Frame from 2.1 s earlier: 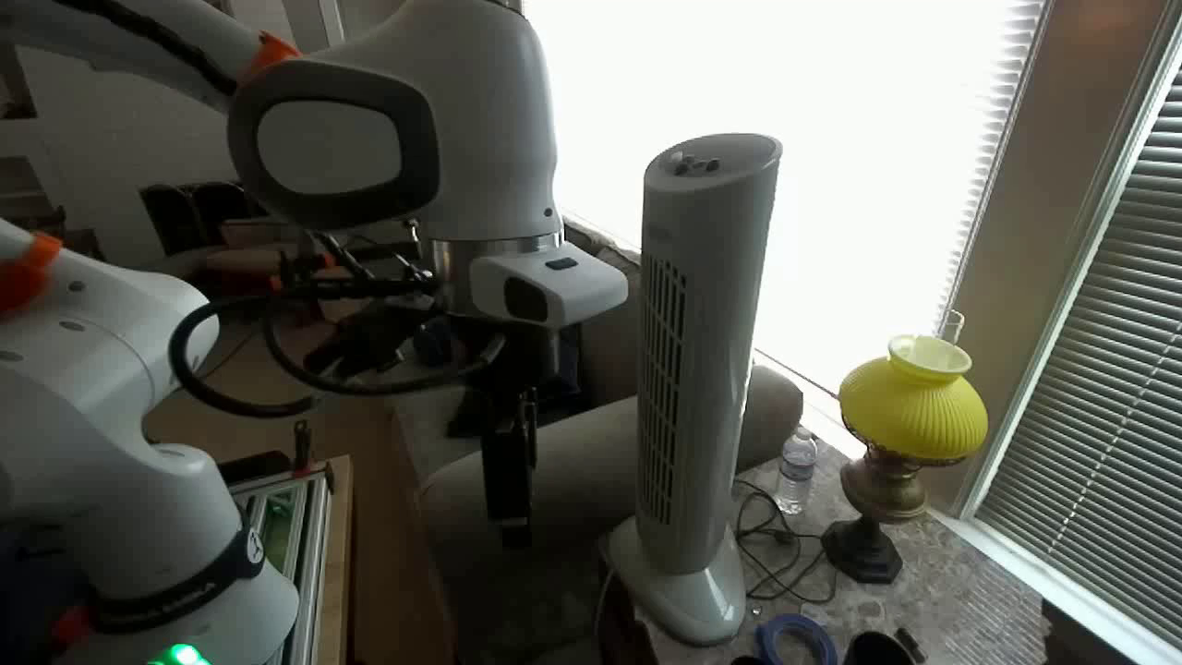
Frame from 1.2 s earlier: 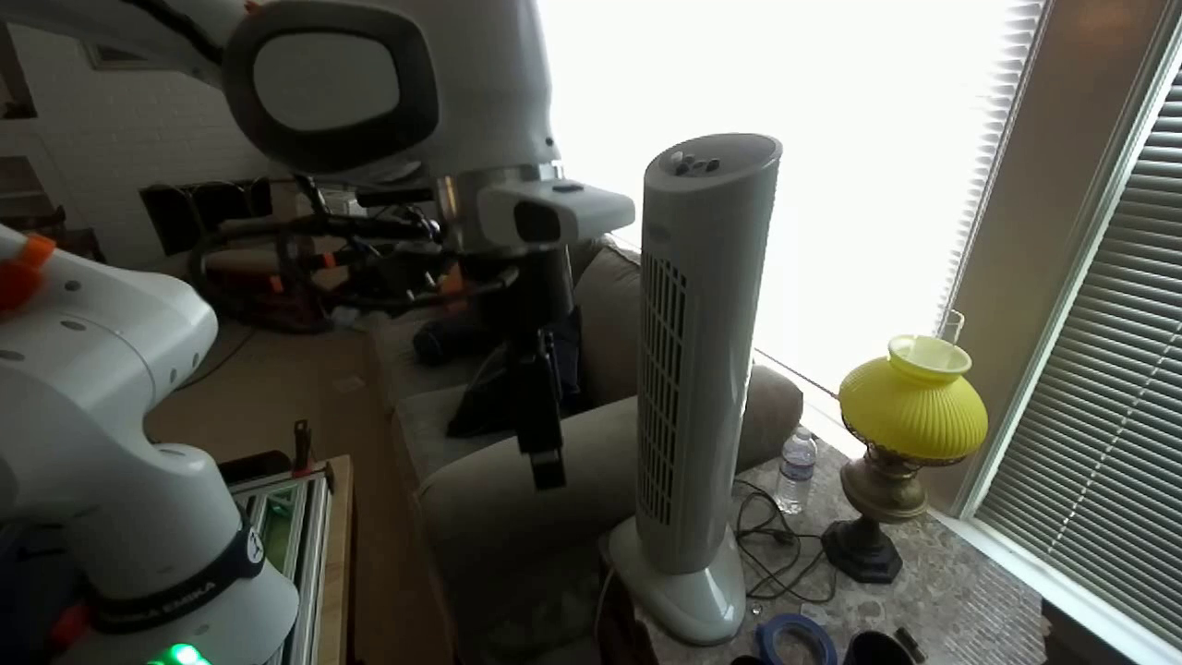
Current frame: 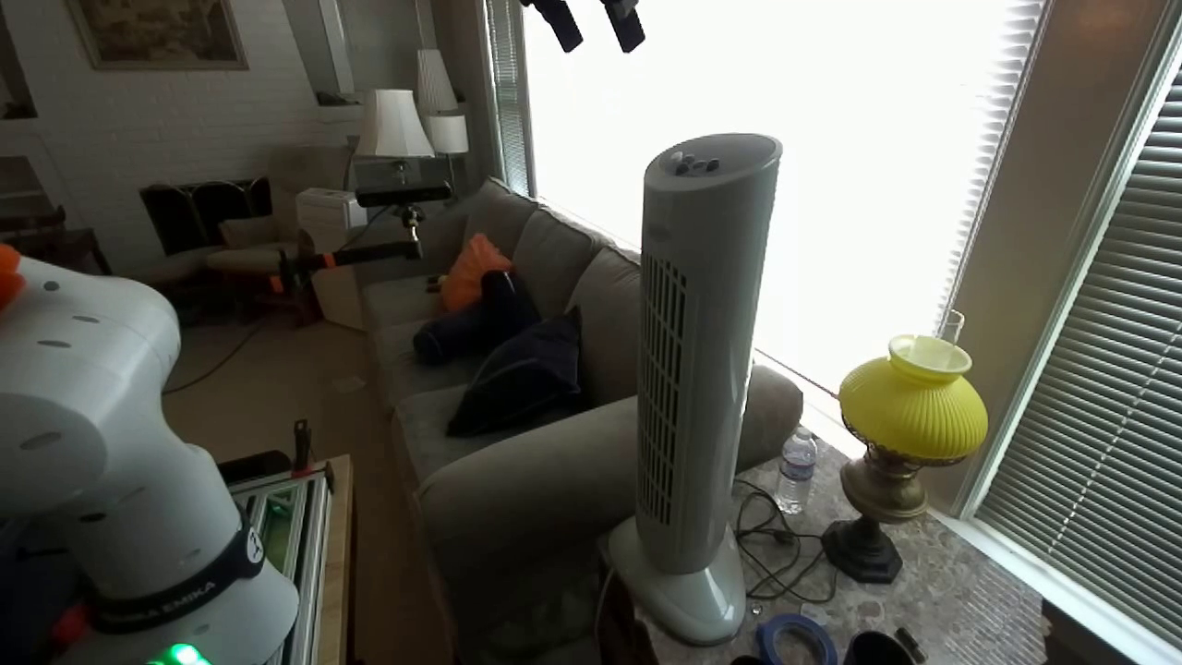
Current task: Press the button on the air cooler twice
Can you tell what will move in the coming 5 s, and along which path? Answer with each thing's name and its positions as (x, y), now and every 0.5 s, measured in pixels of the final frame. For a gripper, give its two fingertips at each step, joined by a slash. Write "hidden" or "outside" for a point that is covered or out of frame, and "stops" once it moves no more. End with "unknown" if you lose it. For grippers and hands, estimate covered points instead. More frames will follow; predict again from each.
gripper: (634, 49)/(577, 51) (634, 49)/(574, 51) (636, 60)/(596, 61) (634, 78)/(631, 78) (658, 84)/(658, 84) (664, 109)/(663, 110) (667, 136)/(666, 136) (661, 148)/(661, 148) (670, 154)/(669, 154) (674, 165)/(673, 165) (677, 163)/(676, 163)

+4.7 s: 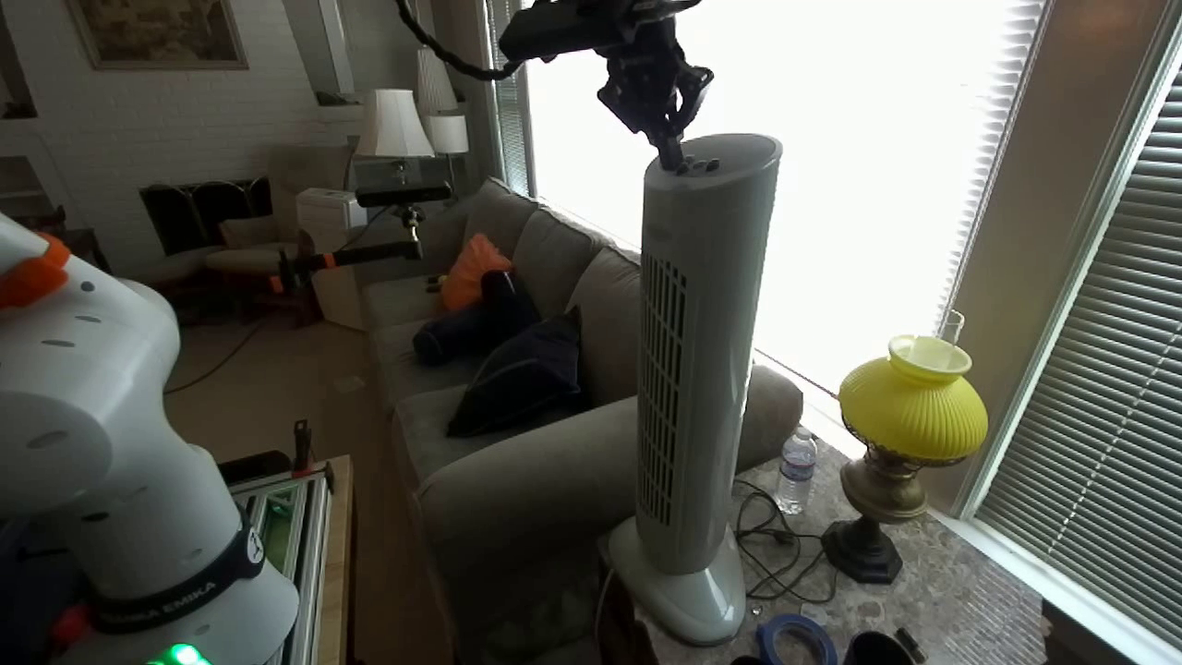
gripper: (674, 167)/(673, 167) (678, 160)/(678, 160) (680, 164)/(679, 164) (685, 168)/(684, 168) (684, 171)/(683, 171) (682, 173)/(681, 173) (672, 168)/(672, 168) (647, 132)/(647, 132) (622, 117)/(617, 118) (634, 89)/(593, 98) (671, 43)/(605, 65)

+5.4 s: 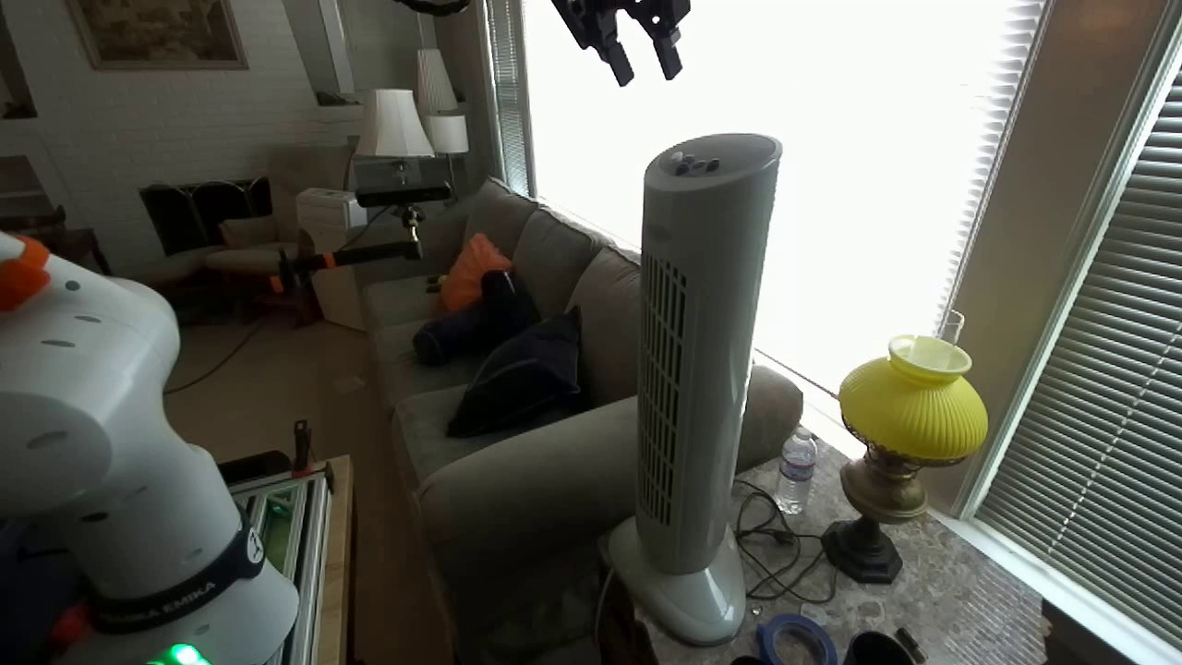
gripper: (675, 75)/(629, 83) (673, 101)/(666, 101) (677, 125)/(676, 125) (678, 144)/(677, 144) (678, 156)/(678, 156) (679, 161)/(678, 161) (681, 163)/(680, 162) stops

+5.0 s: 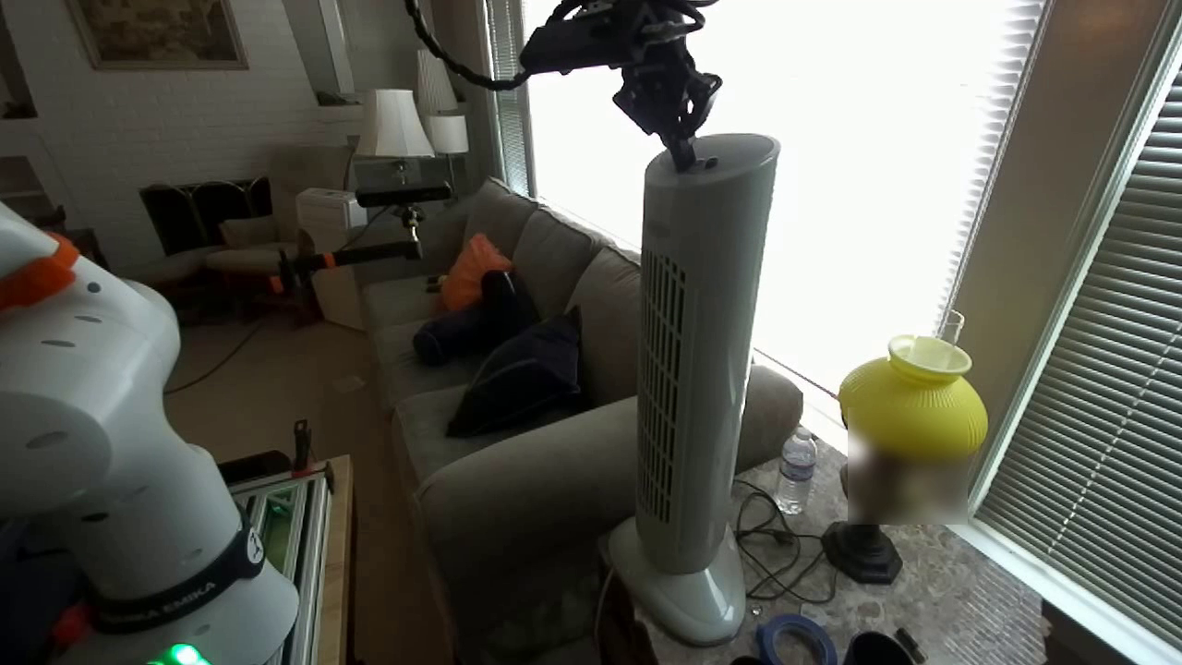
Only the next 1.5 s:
gripper: (687, 167)/(686, 167) (684, 115)/(683, 115) (646, 61)/(616, 70) (613, 36)/(550, 54)

